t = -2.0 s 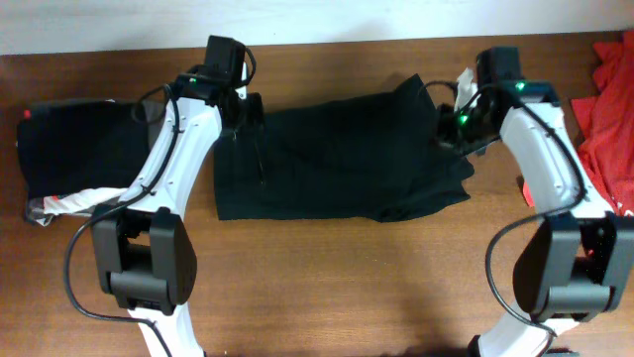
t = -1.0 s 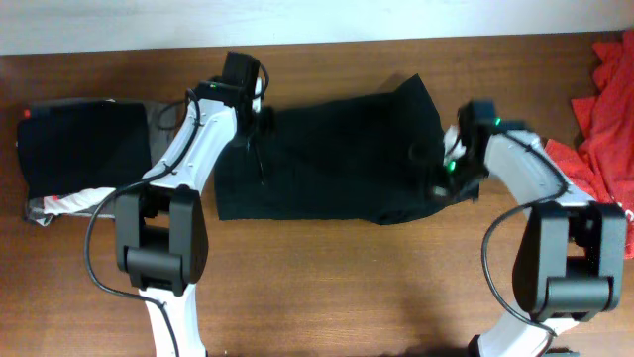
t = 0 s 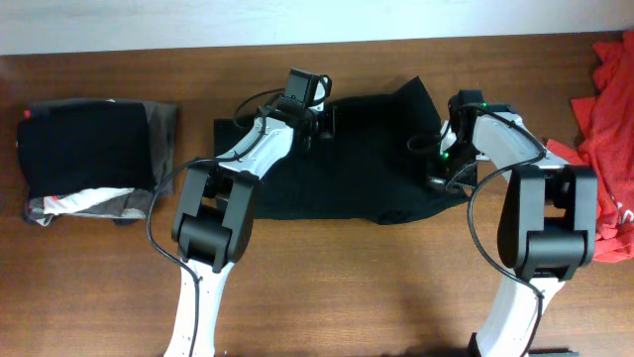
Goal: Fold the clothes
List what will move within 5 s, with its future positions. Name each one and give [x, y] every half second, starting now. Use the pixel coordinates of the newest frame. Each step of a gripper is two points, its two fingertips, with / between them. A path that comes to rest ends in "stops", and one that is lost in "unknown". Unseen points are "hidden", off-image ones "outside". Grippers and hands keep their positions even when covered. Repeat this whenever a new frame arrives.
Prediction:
black shorts: [343, 160] [344, 163] [344, 164] [344, 164] [349, 171] [351, 175] [351, 175] [351, 175] [354, 176] [354, 172] [350, 170]
robot's left gripper: [333, 120]/[333, 120] [332, 118]/[332, 118] [330, 86]/[330, 86] [306, 116]/[306, 116] [285, 124]/[287, 124] [206, 152]/[234, 147] [222, 177]/[250, 173] [235, 181]/[250, 179] [247, 184]/[247, 184] [247, 154]/[248, 154] [253, 142]/[254, 142]
robot's right gripper: [433, 192]/[433, 192] [435, 222]/[435, 222] [440, 169]/[440, 169] [437, 179]/[437, 179] [450, 222]/[450, 222] [451, 223]/[451, 223] [451, 223]/[451, 223] [451, 223]/[451, 223] [448, 215]/[448, 215] [420, 166]/[420, 166] [351, 211]/[351, 211]

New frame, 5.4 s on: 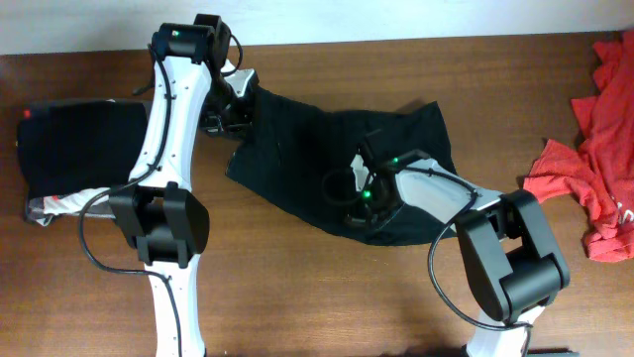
black shorts: [347, 170] [347, 170] [344, 166] [343, 166] [343, 166] [342, 165] [342, 164] [341, 162] [340, 160] [343, 158] [358, 161]
robot's left gripper: [254, 138]/[255, 138] [255, 139]/[256, 139] [257, 127]/[258, 127] [257, 127]/[259, 127] [257, 127]/[259, 127] [257, 127]/[259, 127] [257, 127]/[259, 127] [257, 127]/[259, 127] [257, 127]/[258, 127] [260, 114]/[261, 114] [304, 119]/[305, 119]
robot's right gripper: [343, 221]/[343, 221] [340, 162]/[341, 162] [322, 190]/[322, 190] [333, 133]/[333, 133] [319, 144]/[319, 144] [320, 129]/[320, 129] [326, 113]/[326, 113] [322, 117]/[323, 117] [331, 126]/[334, 126] [415, 134]/[415, 134] [420, 165]/[420, 165]

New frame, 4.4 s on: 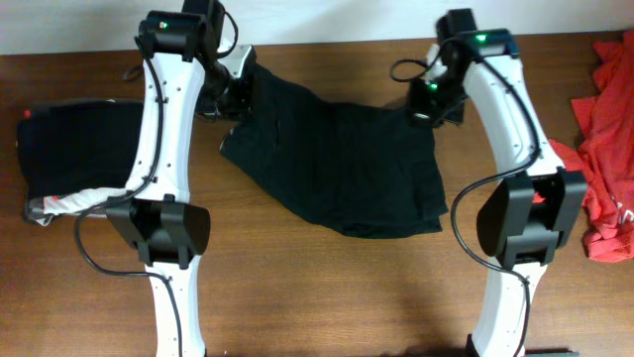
black shorts: [340, 158] [355, 161] [369, 163] [380, 165] [385, 166] stops
robot's left gripper: [254, 116]/[255, 116] [298, 119]/[299, 120] [328, 112]/[329, 112] [365, 119]/[366, 119] [391, 134]/[393, 134] [411, 136]/[431, 143] [366, 119]/[372, 121] [357, 149]/[360, 150] [357, 160]/[357, 160] [351, 152]/[351, 152] [372, 159]/[372, 159]
robot's right gripper: [413, 126]/[413, 126] [413, 159]/[413, 159] [447, 178]/[448, 178] [452, 194]/[452, 194] [458, 197]/[458, 197] [458, 197]/[458, 197] [467, 161]/[467, 161] [420, 178]/[420, 178] [410, 222]/[410, 222] [418, 184]/[418, 184] [422, 131]/[422, 132]

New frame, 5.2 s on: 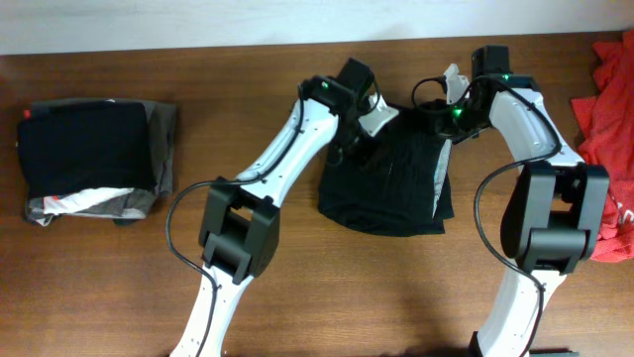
black shorts: [386, 168] [386, 168] [386, 168] [386, 168] [386, 168] [386, 168] [386, 167] [374, 163] [333, 154] stops
robot's left gripper: [385, 167]/[385, 167] [406, 209]/[406, 209] [405, 196]/[405, 196] [376, 184]/[376, 184] [350, 212]/[350, 212] [366, 166]/[368, 167] [399, 198]/[401, 199] [345, 207]/[347, 208] [232, 153]/[240, 154] [267, 148]/[295, 146] [298, 184]/[325, 180]
robot's right gripper: [427, 128]/[427, 128] [434, 134]/[434, 134] [436, 130]/[441, 130] [439, 101]/[467, 106] [442, 100]/[470, 105] [501, 108]/[542, 126] [524, 112]/[565, 133] stops

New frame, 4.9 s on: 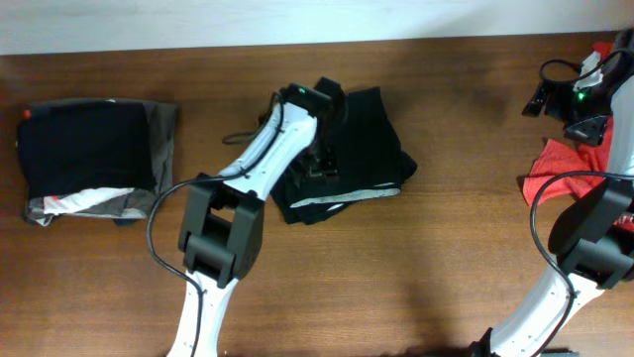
black shorts: [333, 155] [333, 155] [332, 158] [331, 161] [331, 161] [326, 161] [296, 143] [233, 118] [157, 105] [110, 110] [98, 128]
robot's left gripper: [301, 184]/[328, 181] [285, 190]/[315, 186] [270, 201]/[306, 196] [264, 205]/[307, 199] [288, 205]/[305, 202] [282, 205]/[283, 205] [250, 154]/[252, 154] [188, 126]/[190, 126] [126, 110]/[128, 109] [69, 127]/[71, 126] [22, 147]/[41, 139]

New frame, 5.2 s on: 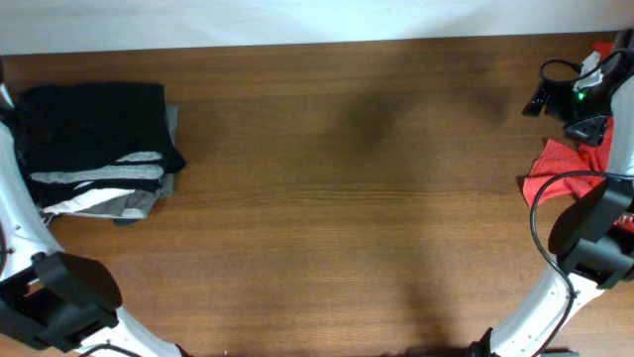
robot's left gripper: [8, 154]/[34, 143] [42, 132]/[49, 127] [59, 168]/[59, 168] [66, 154]/[66, 154] [114, 89]/[128, 80] [149, 88]/[192, 73] stops
robot's right gripper: [524, 112]/[565, 133] [524, 112]/[565, 133] [524, 112]/[565, 133] [524, 112]/[565, 133] [524, 112]/[565, 133] [524, 112]/[565, 133] [521, 100]/[564, 120] [497, 80]/[570, 74] [544, 310]/outside [483, 268]/[555, 243] [451, 209]/[511, 192]

